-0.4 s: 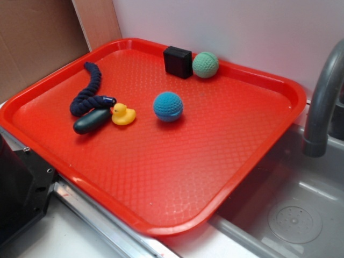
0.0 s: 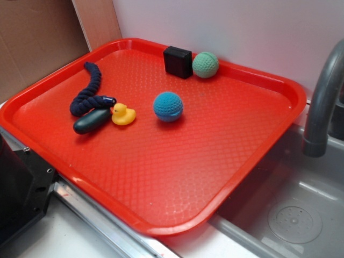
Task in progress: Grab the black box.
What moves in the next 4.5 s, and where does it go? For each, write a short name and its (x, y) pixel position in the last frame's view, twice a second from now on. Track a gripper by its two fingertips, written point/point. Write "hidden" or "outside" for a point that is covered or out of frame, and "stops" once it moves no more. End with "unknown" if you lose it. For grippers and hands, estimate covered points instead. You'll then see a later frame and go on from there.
black box: (178, 62) (178, 62) (178, 62) (178, 62) (178, 62) (179, 62) (182, 62) (176, 66) (174, 67) (171, 69)
robot's right gripper: outside outside/(96, 3) outside/(123, 14) outside/(124, 14) (151, 9)/(154, 37) (176, 31)/(176, 56) (183, 48)/(184, 71) (168, 54)/(165, 76) (167, 52)/(163, 75) (170, 66)/(165, 87)

